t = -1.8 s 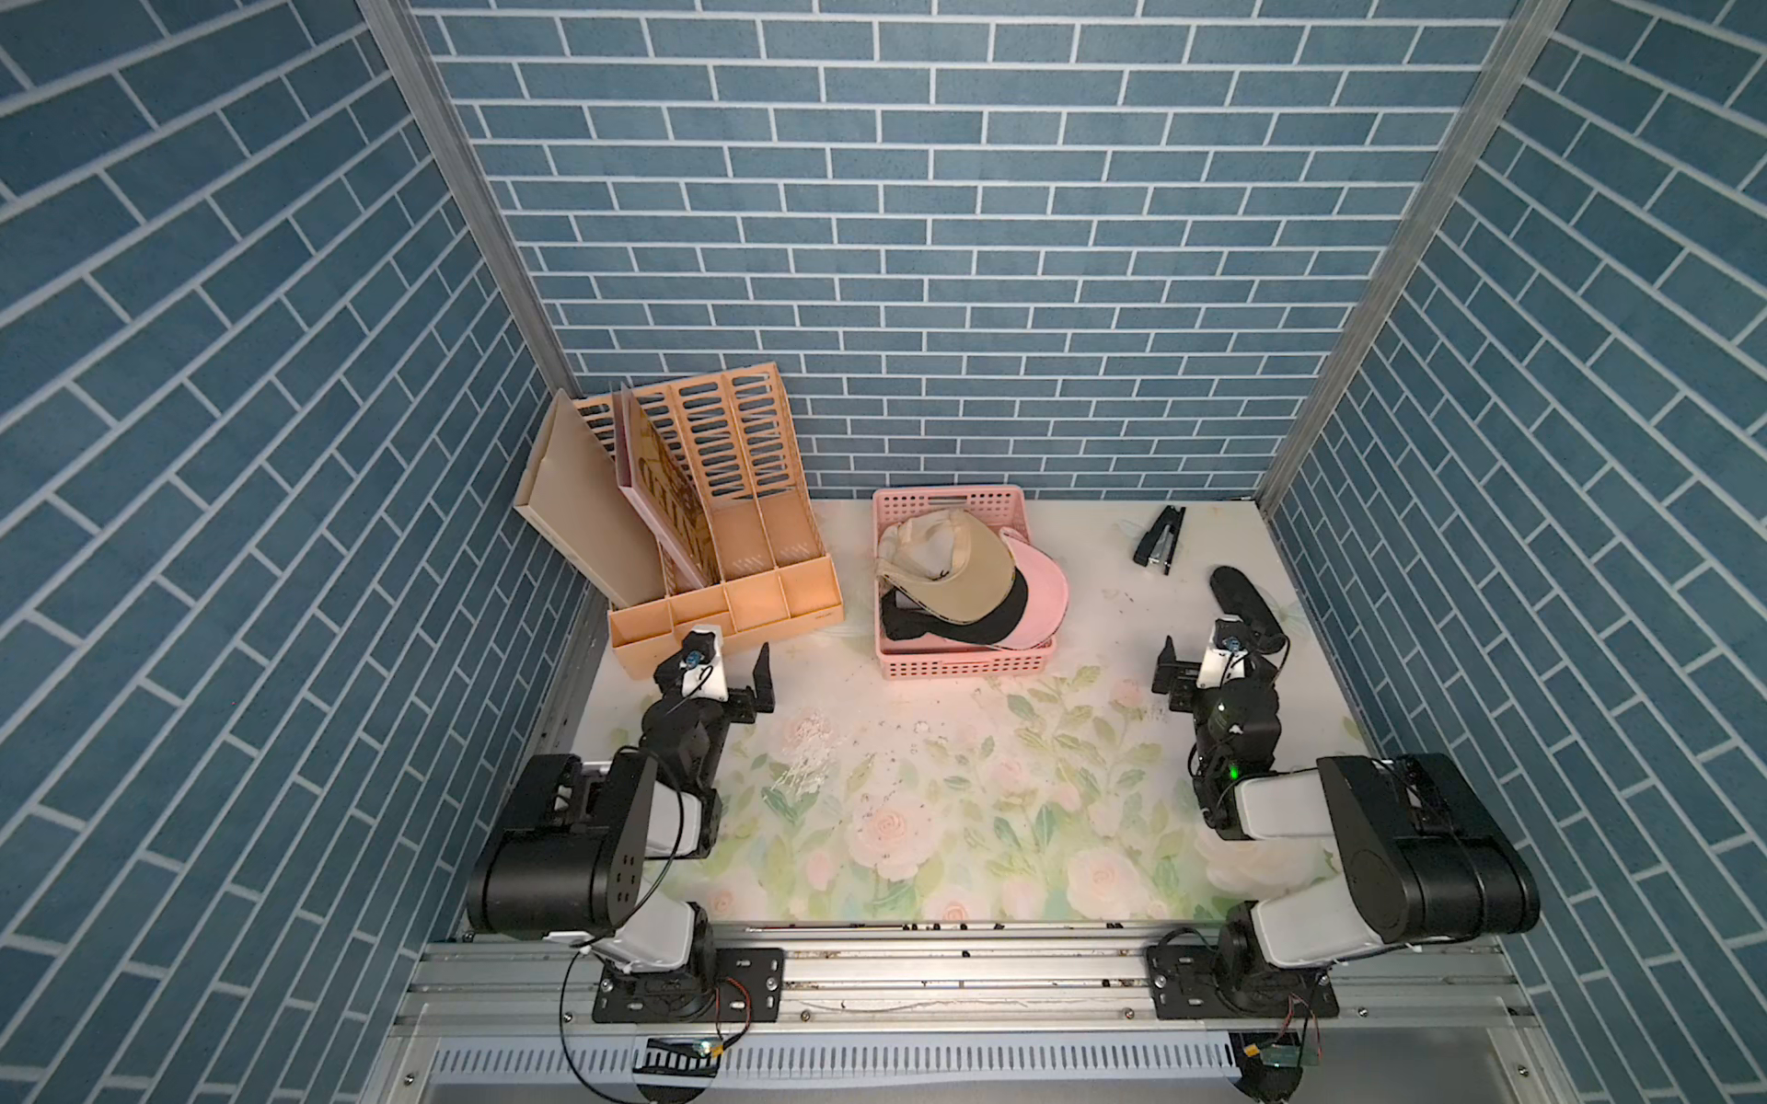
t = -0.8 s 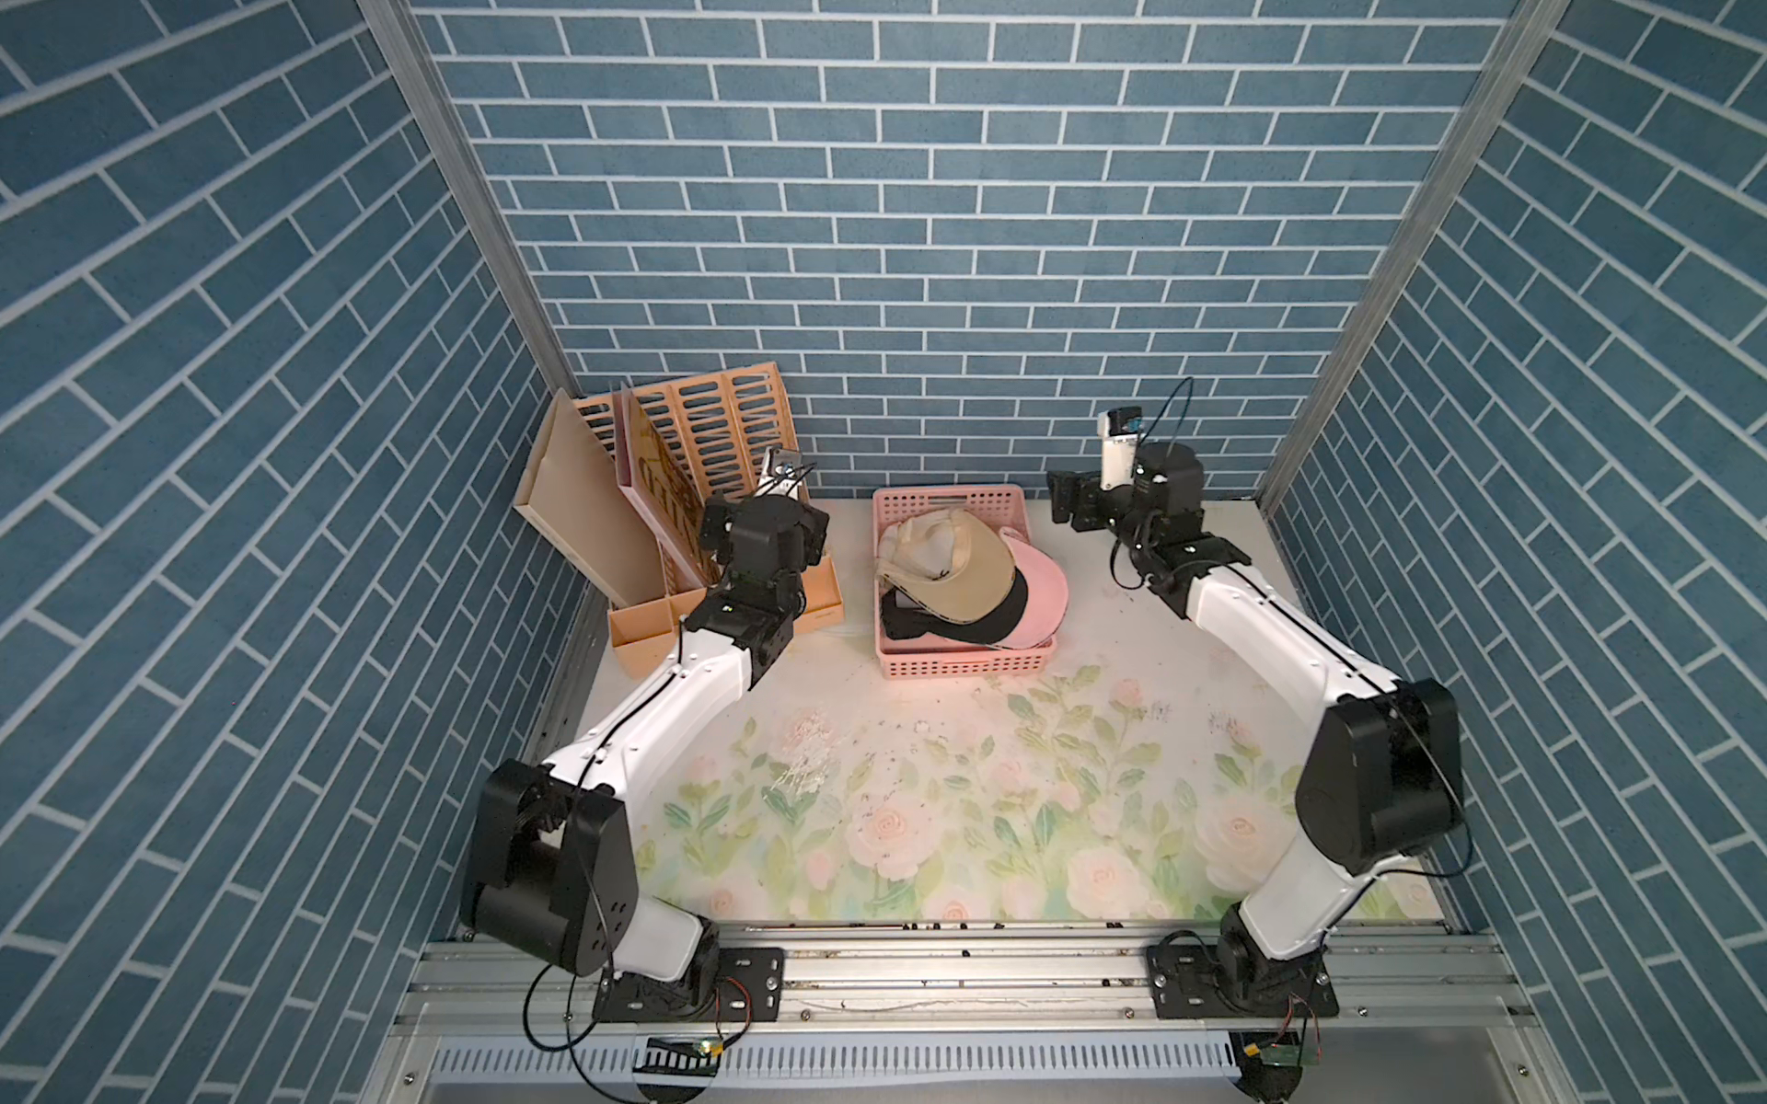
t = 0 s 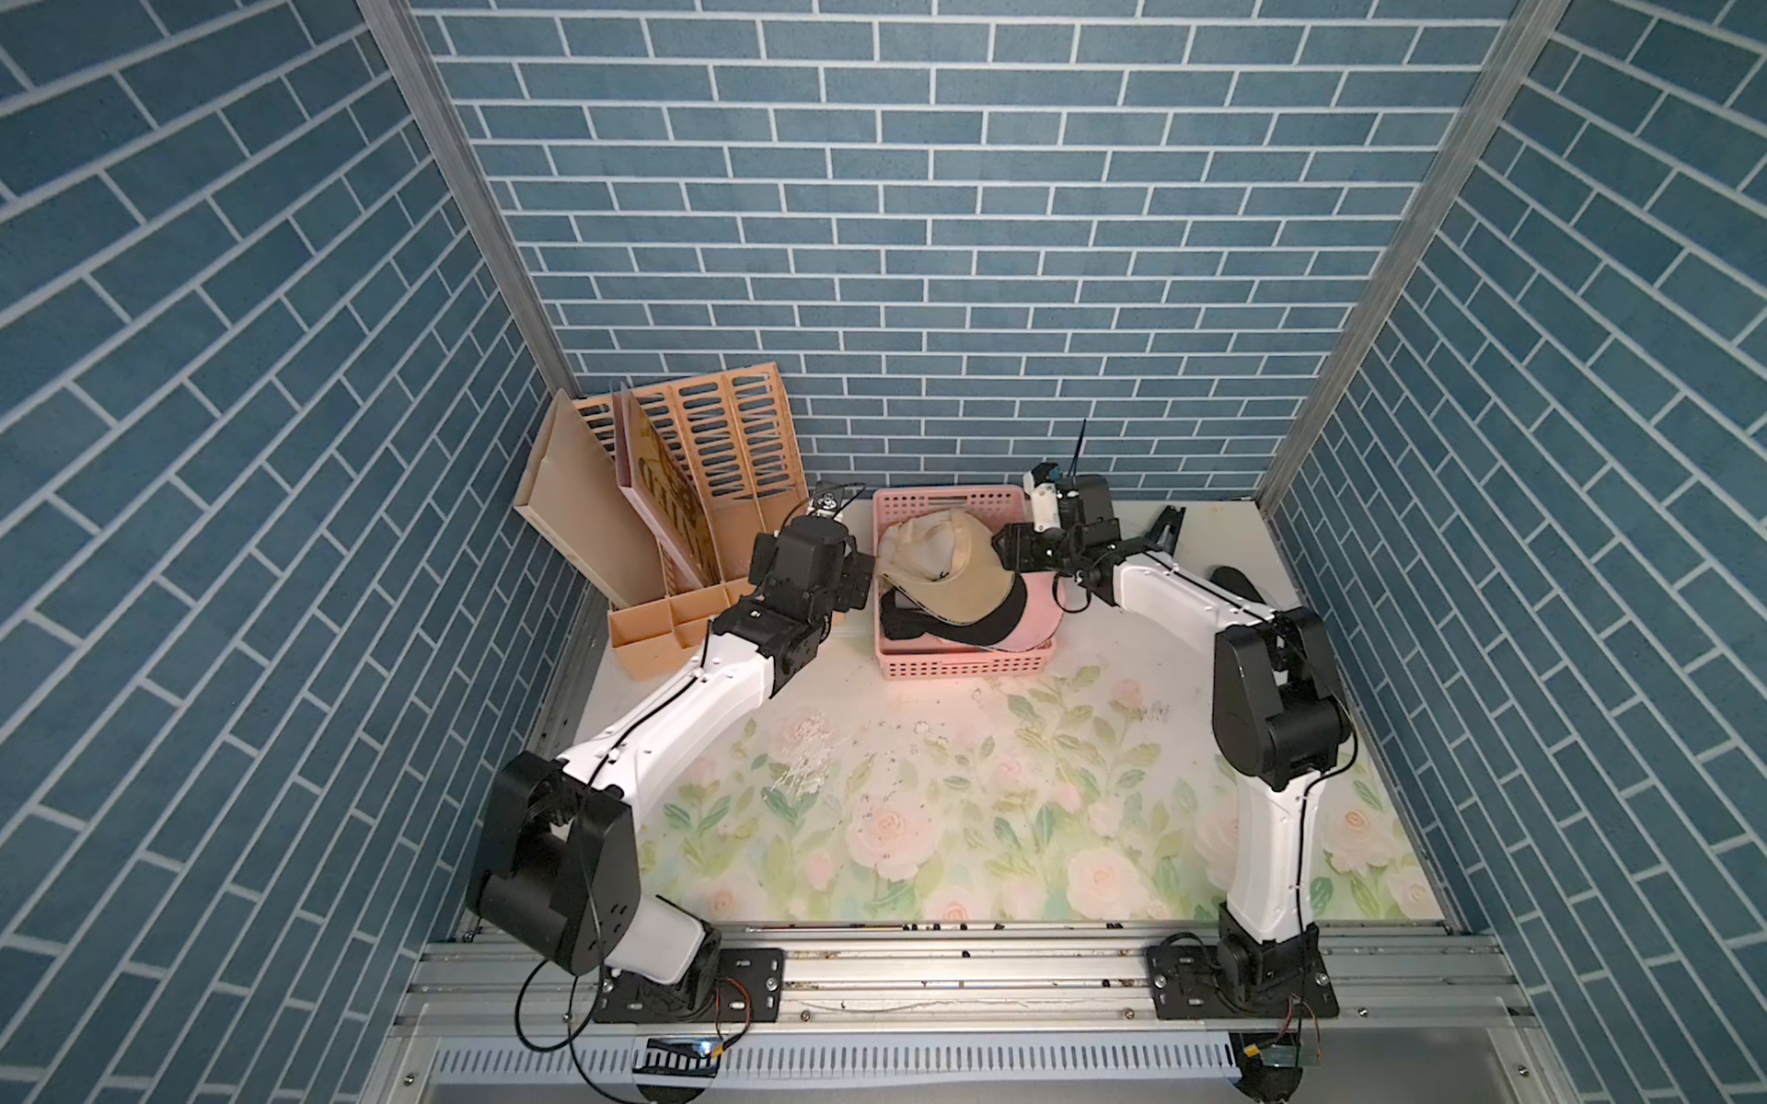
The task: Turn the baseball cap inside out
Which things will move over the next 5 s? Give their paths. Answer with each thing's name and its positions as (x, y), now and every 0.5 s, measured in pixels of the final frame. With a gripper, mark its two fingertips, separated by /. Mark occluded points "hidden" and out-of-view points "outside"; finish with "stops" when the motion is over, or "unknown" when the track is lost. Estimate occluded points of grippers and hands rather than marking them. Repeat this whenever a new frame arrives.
tan baseball cap: (947, 563) (945, 563) (944, 563) (940, 562) (931, 562) (937, 556) (957, 529) (963, 517) (988, 547) (1044, 569) (1025, 555)
robot's left gripper: (780, 540)/(852, 555) (780, 545)/(852, 555) (776, 544)/(849, 553) (777, 545)/(851, 554) (782, 548)/(855, 557) (793, 547)/(867, 558) (871, 540)/(938, 574) (939, 550)/(992, 593) (978, 577)/(980, 580) (995, 587)/(998, 590) (972, 563)/(976, 565)
robot's right gripper: (990, 541)/(1021, 539) (978, 537)/(1019, 534) (972, 567)/(1013, 566) (981, 556)/(999, 557) (970, 552)/(985, 552) (974, 558)/(976, 558) (1006, 509)/(1008, 509) (1028, 515)/(1030, 516) (1042, 547)/(1044, 548) (1091, 537)/(1126, 543) (1063, 608)/(1096, 608)

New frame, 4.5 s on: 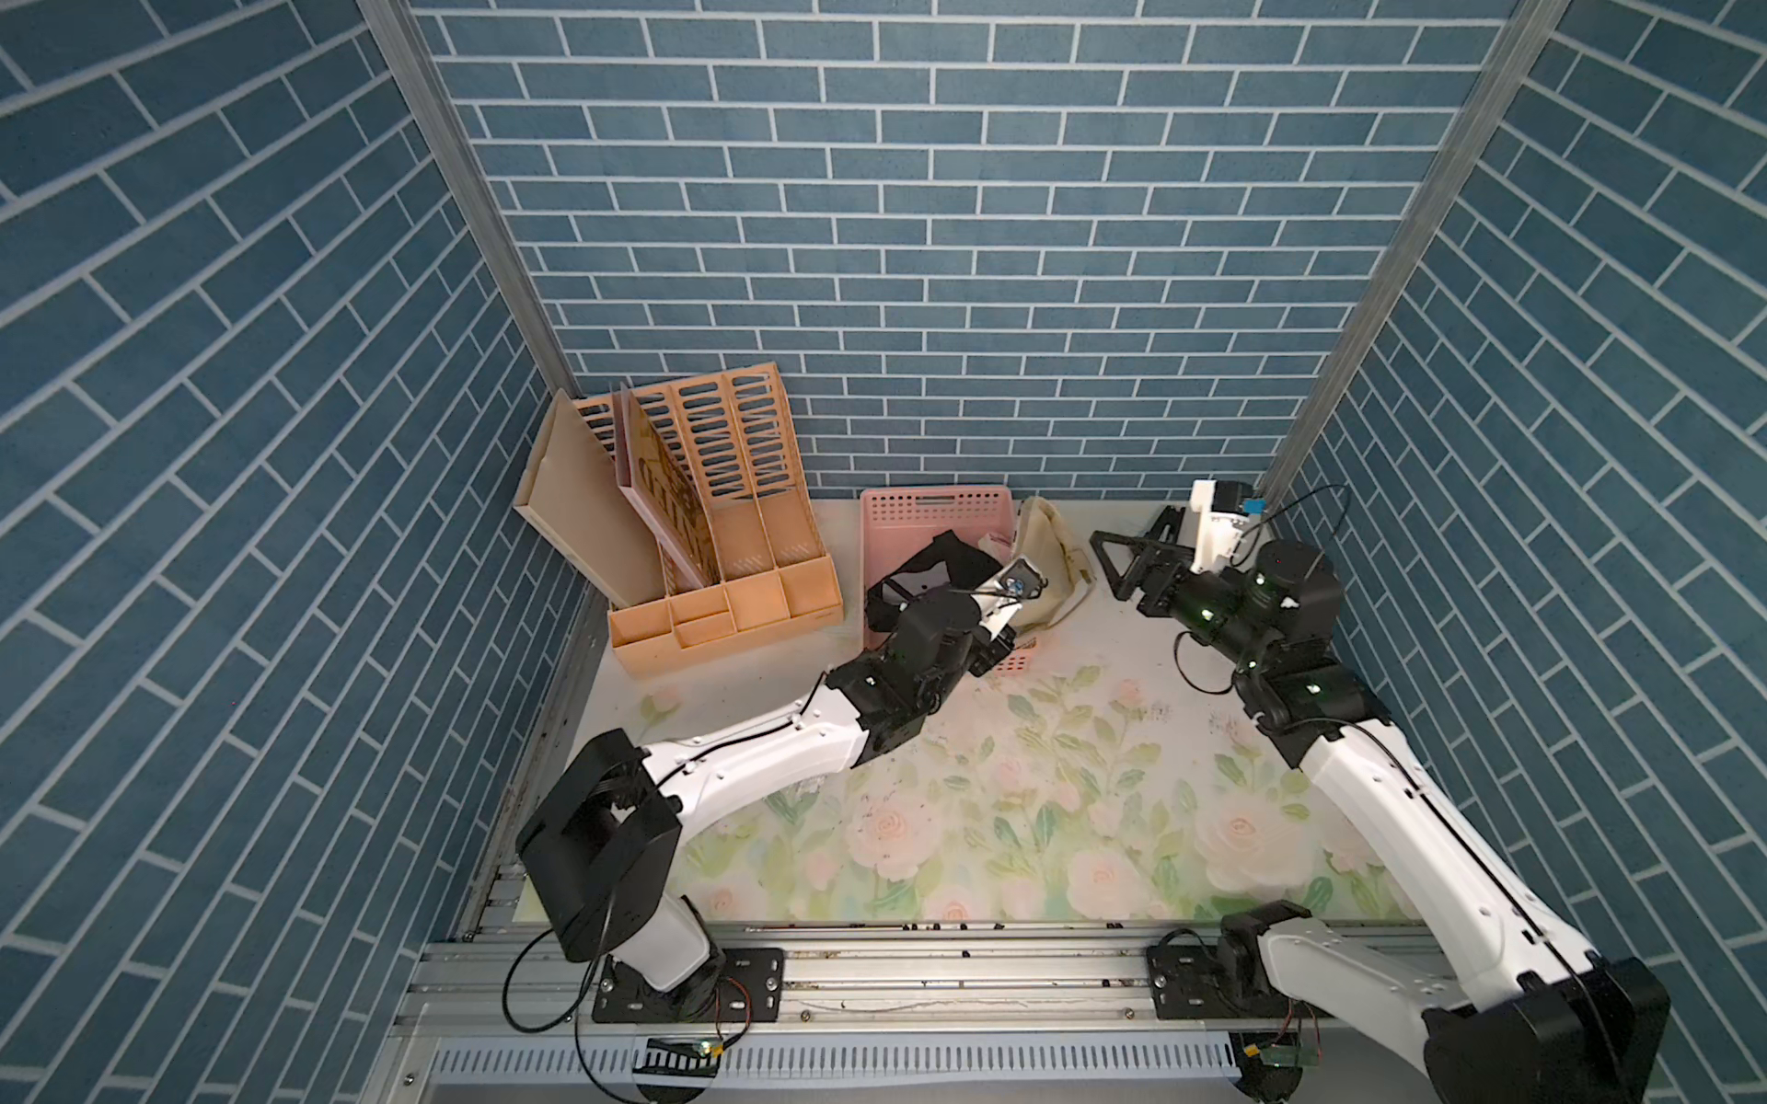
tan baseball cap: (1044, 569) (1025, 555) (1009, 544) (997, 538) (986, 533) (997, 558) (983, 569) (1013, 580) (999, 552) (986, 524) (982, 515)
robot's left gripper: (995, 587)/(998, 589) (972, 563)/(976, 565) (976, 566)/(980, 568) (954, 559)/(958, 560) (951, 557)/(955, 559) (958, 577)/(962, 579) (945, 583)/(949, 585) (973, 595)/(977, 597) (974, 622)/(978, 625) (953, 558)/(957, 559) (946, 550)/(950, 551)
robot's right gripper: (1091, 537)/(1127, 543) (1063, 608)/(1096, 608) (1085, 587)/(1093, 588) (1089, 584)/(1124, 588) (1028, 601)/(1066, 604) (1054, 580)/(1079, 584) (1055, 562)/(1095, 559) (1046, 566)/(1066, 562) (1058, 568)/(1064, 567) (1051, 615)/(1076, 611) (1042, 583)/(1078, 579)

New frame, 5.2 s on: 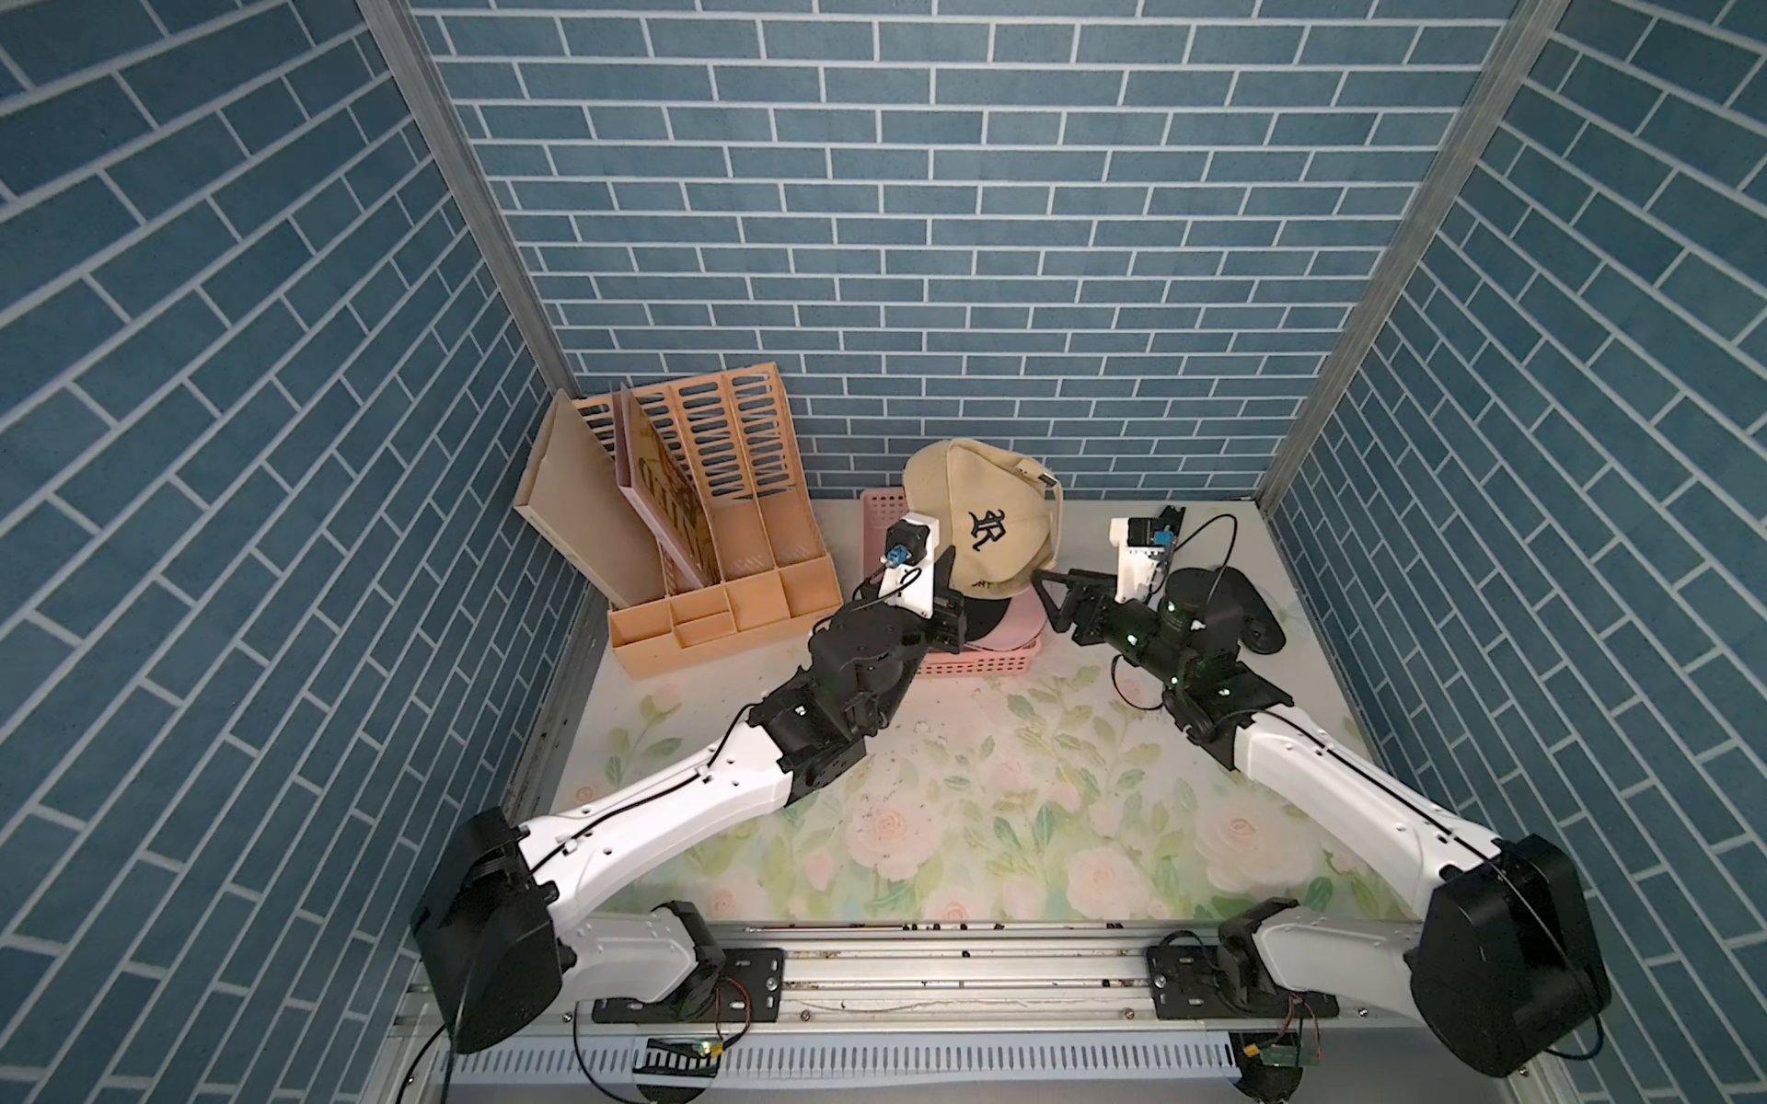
tan baseball cap: (983, 516) (1027, 544) (1015, 549) (1003, 554) (988, 554) (962, 543) (948, 547) (966, 535) (980, 535) (988, 544) (972, 535)
robot's left gripper: (949, 550)/(954, 551) (988, 581)/(992, 583) (988, 596)/(992, 598) (946, 580)/(949, 582) (953, 571)/(956, 572) (919, 553)/(921, 553) (910, 557)/(914, 558) (928, 549)/(931, 550) (939, 550)/(942, 552) (937, 554)/(941, 555) (917, 555)/(920, 555)
robot's right gripper: (1035, 574)/(1068, 574) (1068, 560)/(1077, 561) (1070, 573)/(1097, 571) (1070, 582)/(1087, 578) (1052, 578)/(1081, 571) (1099, 556)/(1145, 544) (1062, 560)/(1096, 547) (1036, 557)/(1061, 541) (1046, 561)/(1054, 550) (1054, 568)/(1058, 565) (1057, 567)/(1086, 557)

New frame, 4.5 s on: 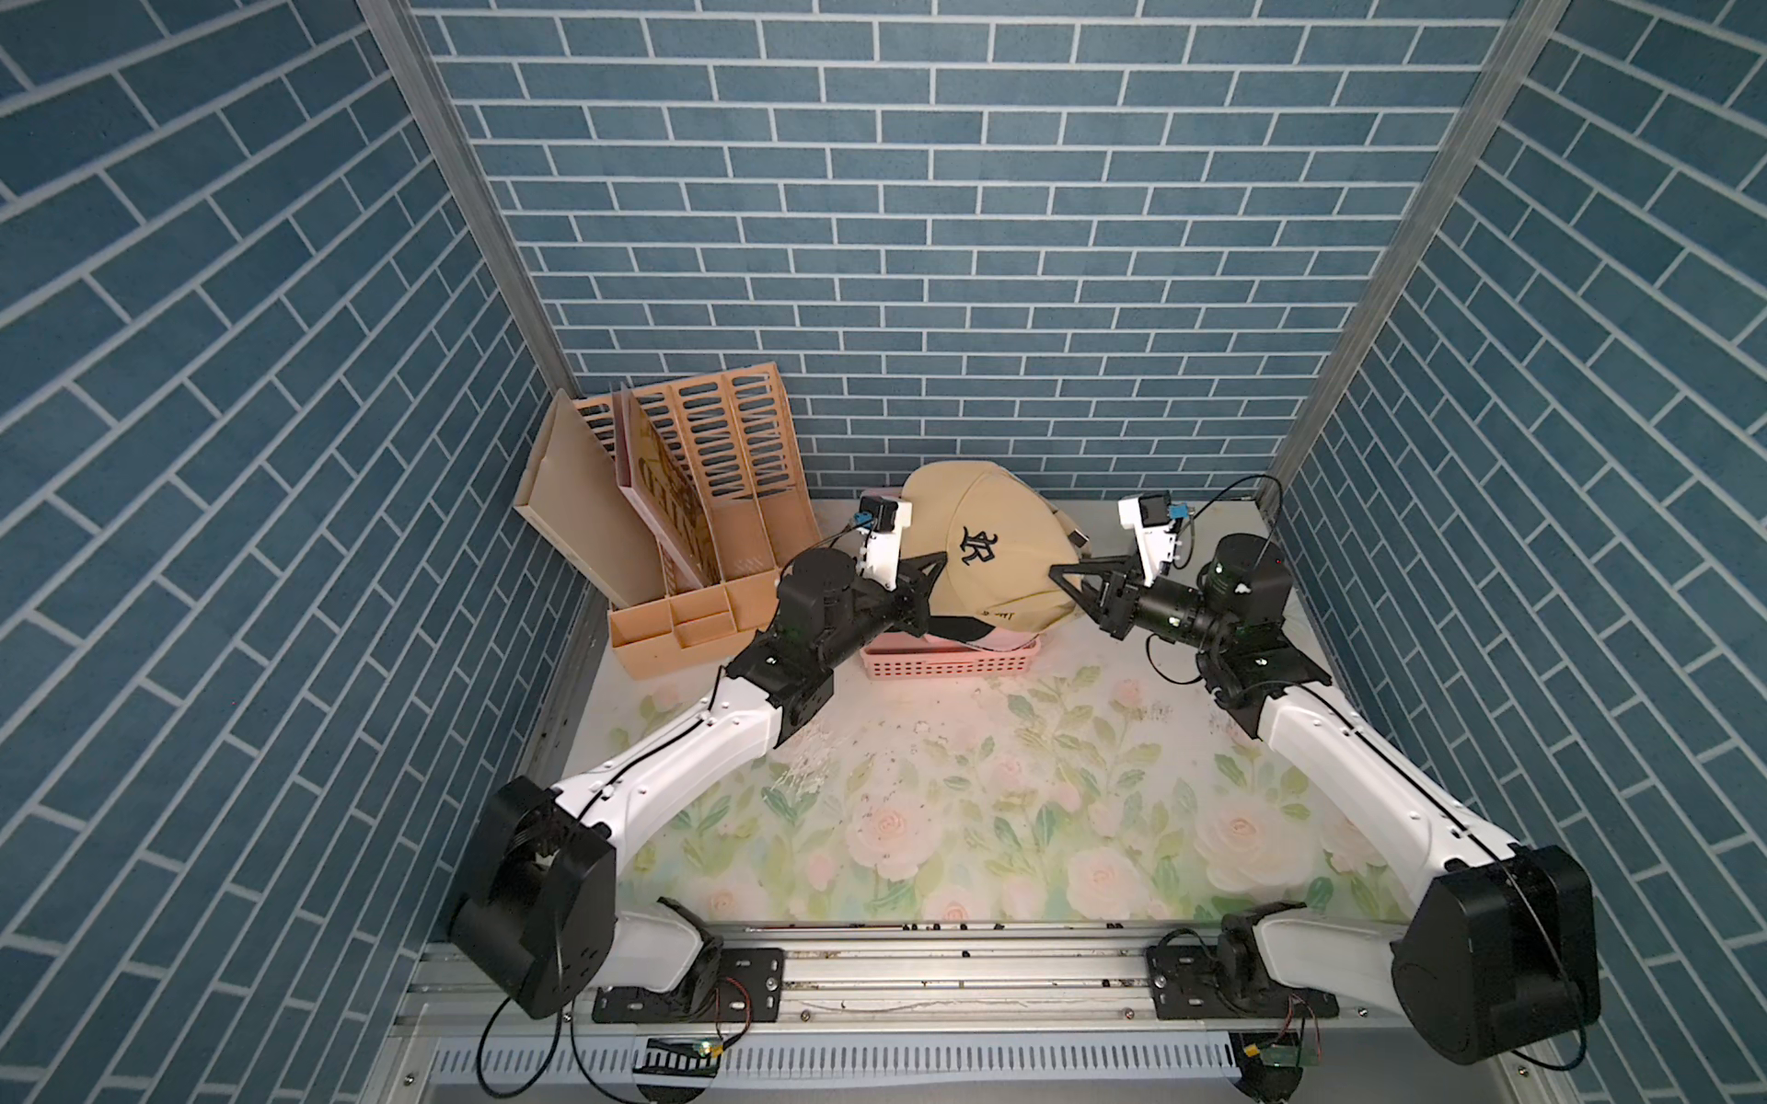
tan baseball cap: (988, 544) (972, 535) (955, 525) (939, 516) (947, 503) (965, 508) (955, 516) (942, 521) stops
robot's left gripper: (937, 554)/(941, 555) (917, 555)/(920, 555) (905, 537)/(908, 537) (907, 534)/(910, 534) (915, 525)/(918, 526) (933, 534)/(935, 534) (921, 522)/(924, 522) (909, 532)/(912, 533) stops
robot's right gripper: (1054, 568)/(1058, 565) (1057, 567)/(1086, 557) (1051, 586)/(1080, 580) (1021, 566)/(1040, 564) (1019, 552)/(1022, 551) (1039, 541)/(1047, 536) (1053, 559)/(1079, 548) (1076, 555)/(1116, 542) (1045, 545)/(1076, 531) (1026, 550)/(1041, 541) (1028, 550)/(1032, 547)

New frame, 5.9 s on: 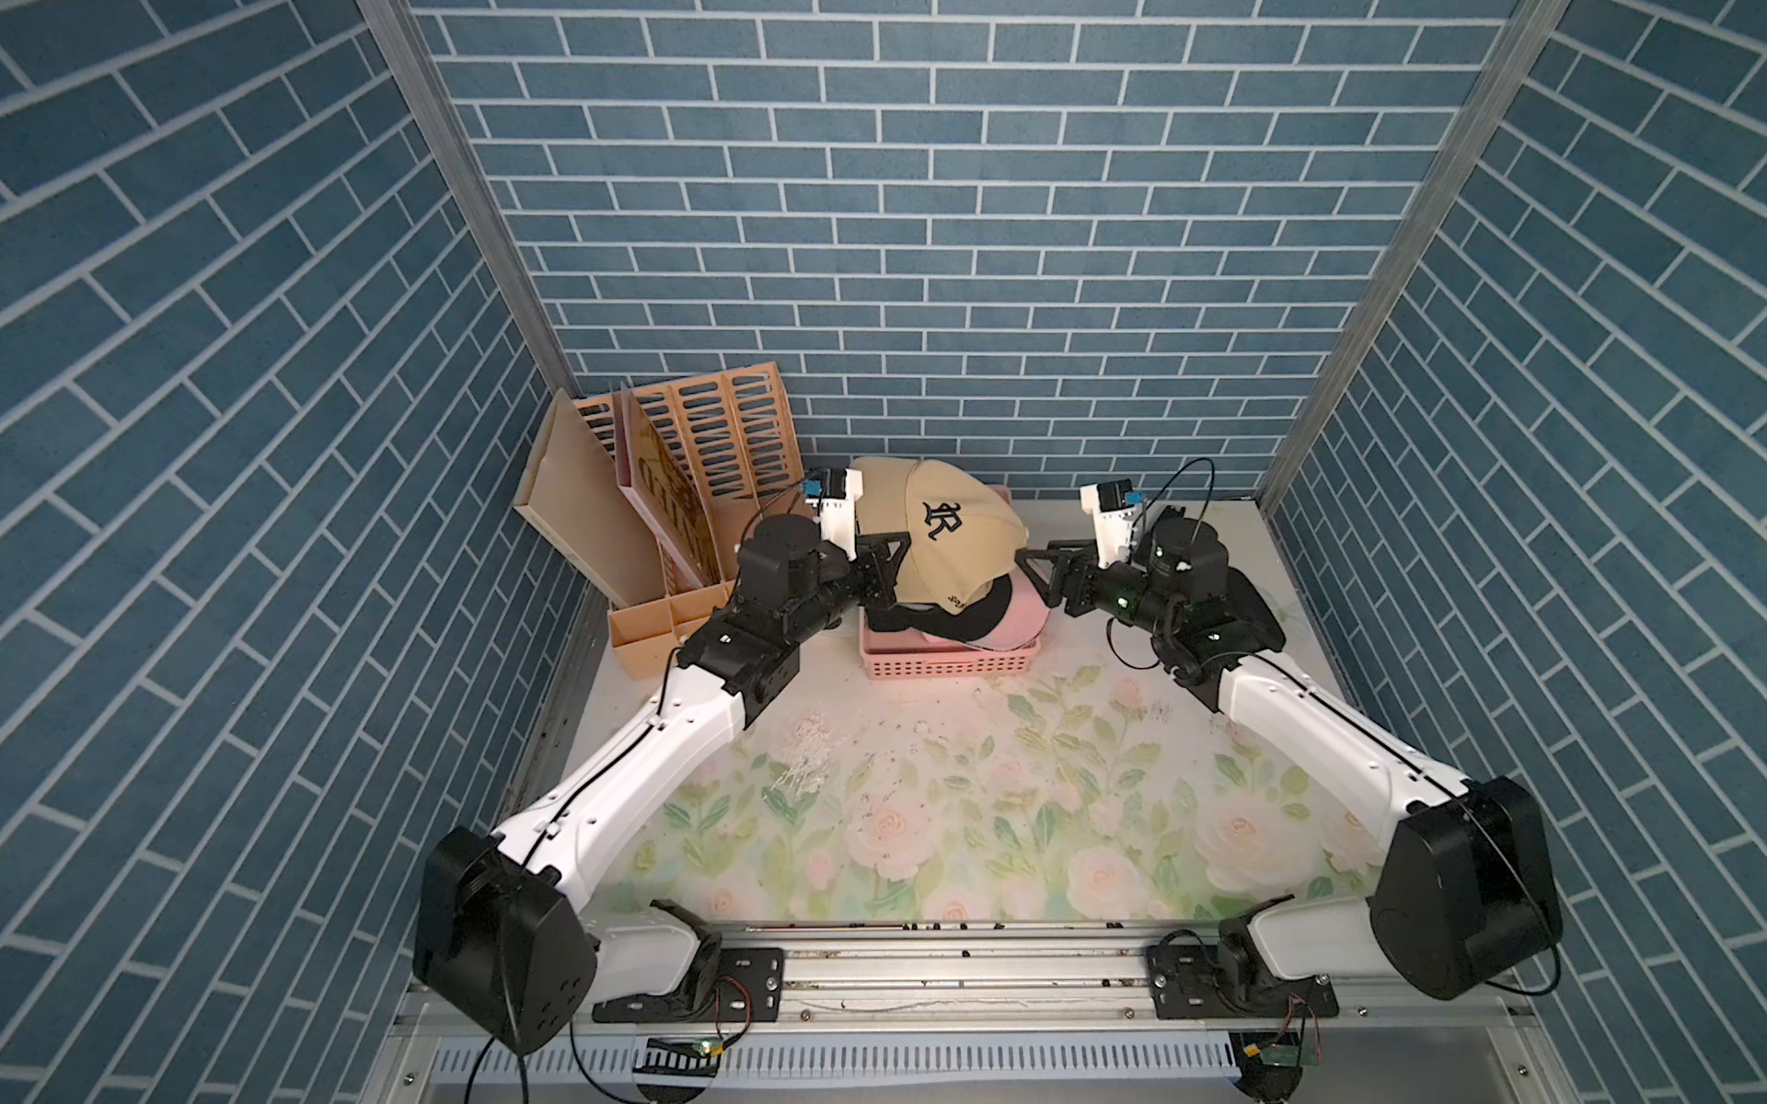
tan baseball cap: (939, 530) (931, 485) (942, 516) (951, 541) (966, 557) (986, 561) (994, 562) (990, 560) (986, 558) (975, 538) (980, 527)
robot's left gripper: (905, 538)/(908, 538) (887, 493)/(889, 491) (902, 531)/(904, 528) (907, 551)/(908, 548) (898, 540)/(928, 516) (854, 512)/(914, 517) (871, 505)/(928, 532) (915, 520)/(941, 533) (935, 516)/(938, 517) stops
robot's right gripper: (1017, 555)/(1047, 547) (959, 596)/(1006, 562) (918, 601)/(968, 563) (921, 580)/(934, 568) (972, 552)/(978, 548) (1011, 502)/(1016, 499) (1030, 494)/(1033, 492) (1016, 487)/(1019, 486) (1009, 489)/(1025, 481) (1047, 546)/(1073, 537) (957, 563)/(958, 562)

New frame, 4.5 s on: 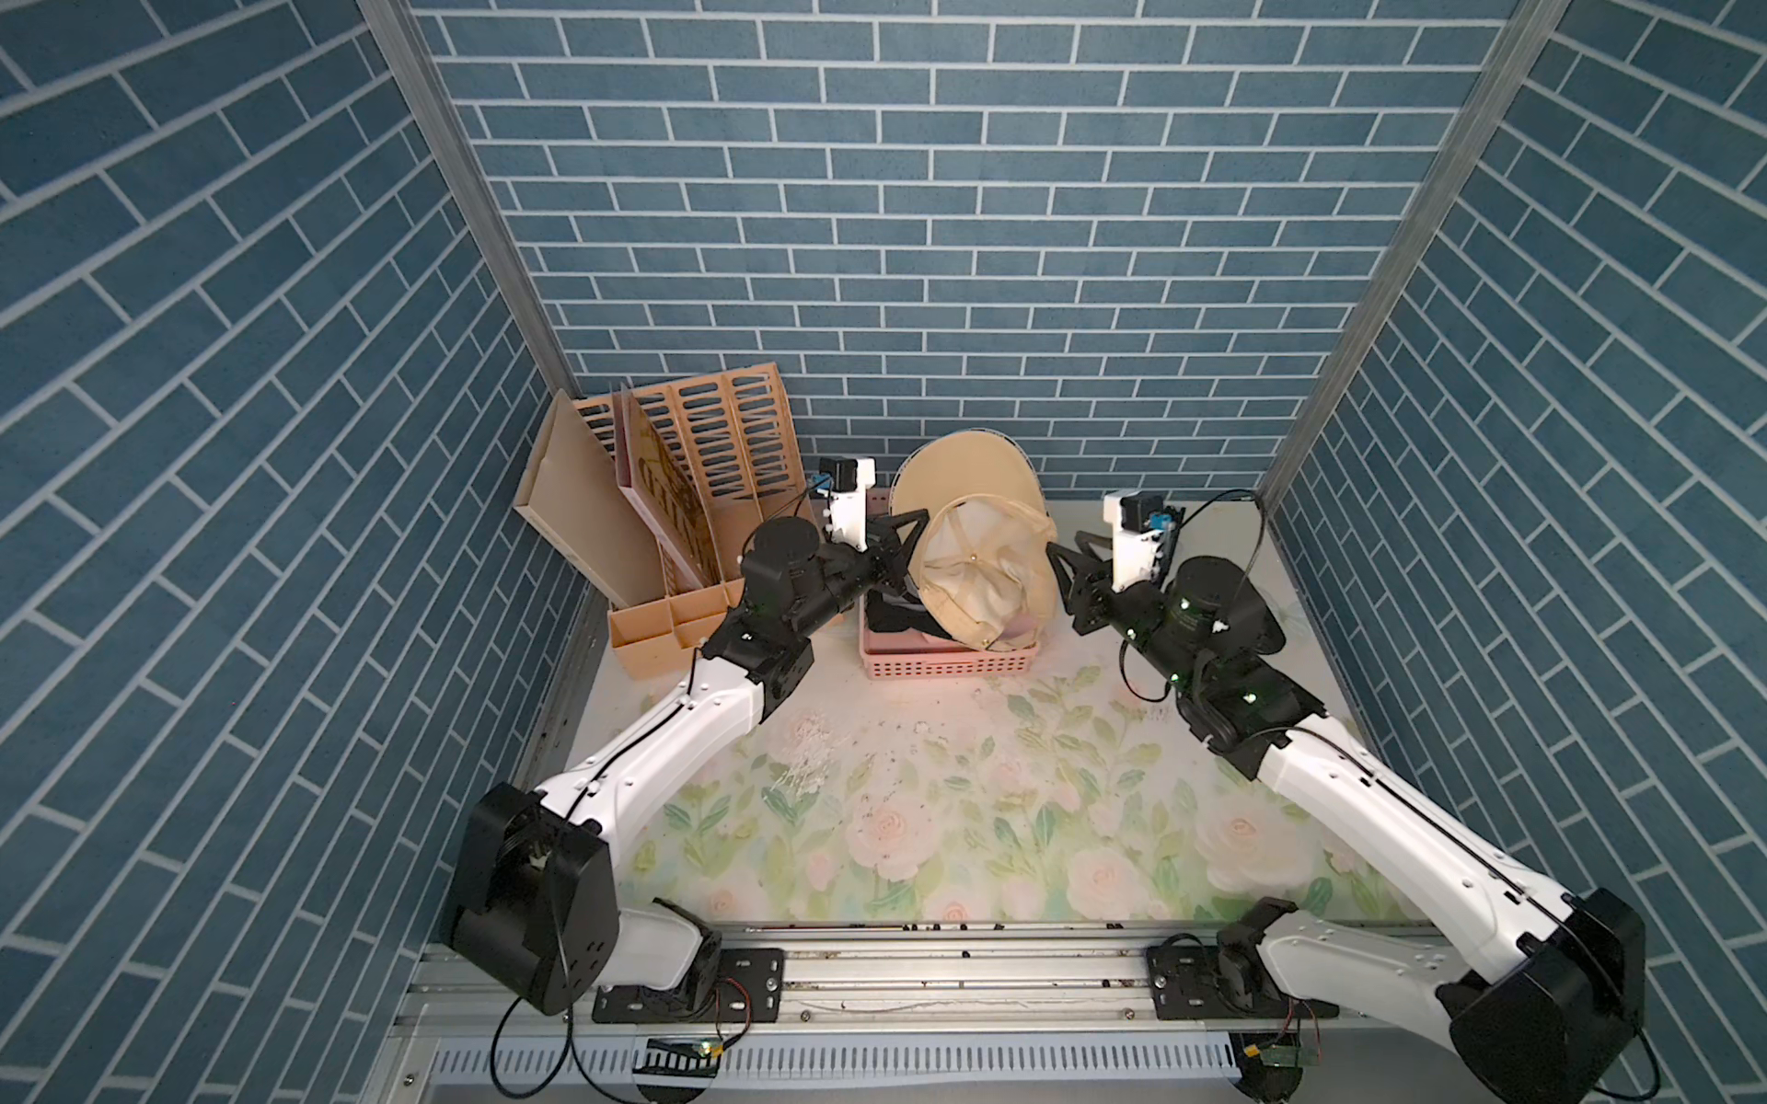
robot's right gripper: (1047, 546)/(1073, 537) (957, 563)/(958, 562) (938, 579)/(971, 559) (999, 527)/(1003, 526) (1018, 528)/(1025, 527) (970, 538)/(1004, 535) (974, 479)/(974, 479) (1025, 479)/(1026, 479) (956, 542)/(958, 541) (930, 579)/(931, 578) (964, 555)/(966, 553)

